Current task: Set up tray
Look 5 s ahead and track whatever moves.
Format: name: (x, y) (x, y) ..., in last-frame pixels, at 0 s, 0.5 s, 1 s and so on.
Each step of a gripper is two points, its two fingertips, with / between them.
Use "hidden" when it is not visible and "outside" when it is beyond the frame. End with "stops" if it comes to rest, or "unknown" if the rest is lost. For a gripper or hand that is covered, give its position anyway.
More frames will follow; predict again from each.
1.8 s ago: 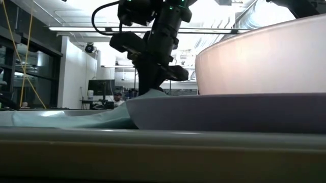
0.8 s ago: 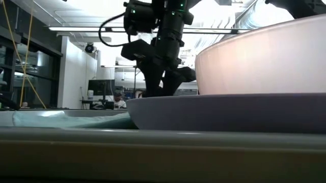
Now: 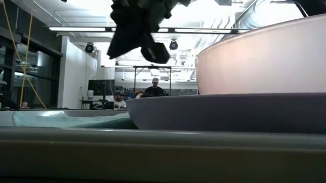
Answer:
light blue cloth napkin: (89, 121) (89, 121) (84, 121) (79, 122) (74, 123) stops
robot's right gripper: (109, 56)/(109, 56) (137, 91)/(137, 91) (147, 104)/(147, 104) (145, 122)/(145, 122) (124, 122)/(124, 122) (106, 110)/(106, 110) (73, 31)/(73, 31) (156, 64)/(156, 64) (180, 57)/(180, 57) (232, 73)/(232, 73) (270, 92)/(270, 92)

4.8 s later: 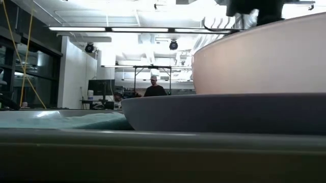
white plastic cutlery bundle: hidden hidden hidden hidden hidden hidden hidden hidden hidden (234, 28) (198, 7)
robot's right gripper: (257, 82)/(257, 82) (274, 110)/(276, 111) (269, 110)/(285, 113) (263, 112)/(279, 114) (267, 120)/(283, 122) (270, 126)/(288, 127) (277, 127)/(283, 127) (273, 124)/(274, 124) (263, 97)/(263, 97) (239, 39)/(239, 39) outside

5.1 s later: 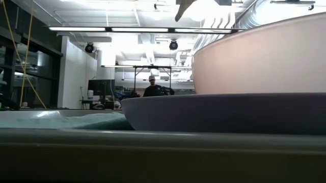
white plastic cutlery bundle: (190, 1) hidden hidden (16, 9) (71, 52) (87, 66) (85, 83) (77, 104) (71, 122) stops
robot's left gripper: outside outside outside outside outside outside outside outside outside outside (66, 9)/outside
robot's right gripper: outside outside outside (32, 23)/(32, 23) (69, 54)/(69, 54) (82, 58)/(82, 58) (60, 91)/(60, 91) (67, 103)/(68, 103) (53, 94)/(64, 101) (60, 48)/(65, 52) outside

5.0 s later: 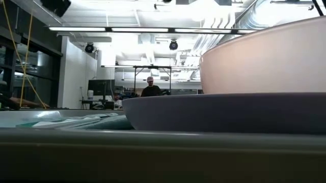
white plastic cutlery bundle: (70, 122) (70, 122) (70, 122) (70, 122) (70, 122) (70, 122) (70, 122) (70, 122) (70, 123) (74, 123) (79, 122)
robot's left gripper: (66, 9)/outside (46, 55)/(27, 41) (59, 80)/(31, 76) (96, 81)/(75, 85) (89, 83)/(87, 83) (91, 94)/(90, 94) (104, 106)/(104, 106) (111, 105)/(111, 105) (109, 115)/(109, 115) (114, 119)/(114, 119) (123, 114)/(123, 114)

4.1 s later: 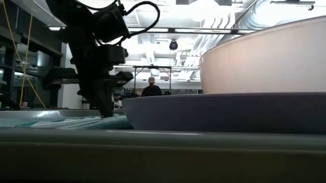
white plastic cutlery bundle: (70, 123) (75, 123) (80, 122) (86, 121) (86, 121) (86, 121) (86, 121) (86, 121) (86, 122) (84, 122) (76, 118)
robot's left gripper: (110, 117)/(110, 117) (115, 118)/(115, 118) (123, 113)/(123, 113) (91, 115)/(89, 114) (106, 110)/(107, 108) (114, 107)/(117, 104) (95, 115)/(112, 100) (94, 103)/(110, 94) (96, 115)/(112, 110) (92, 125)/(107, 122) (94, 125)/(96, 124)

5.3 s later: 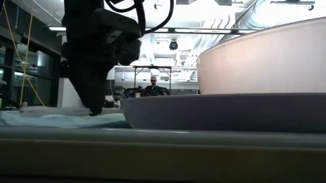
white plastic cutlery bundle: (69, 111) (69, 105) (69, 105) (69, 121) (72, 121) stops
robot's left gripper: (96, 113)/(97, 113) (94, 103)/(95, 103) (89, 109)/(90, 109) (95, 123)/(96, 123) (98, 123)/(100, 123) (92, 122)/(103, 121) (84, 103)/(89, 102) (91, 98)/(91, 98) (99, 99)/(99, 99) (107, 100)/(107, 100) (113, 99)/(113, 99)
robot's right gripper: outside outside outside outside outside outside outside outside outside (248, 8)/(248, 8) outside

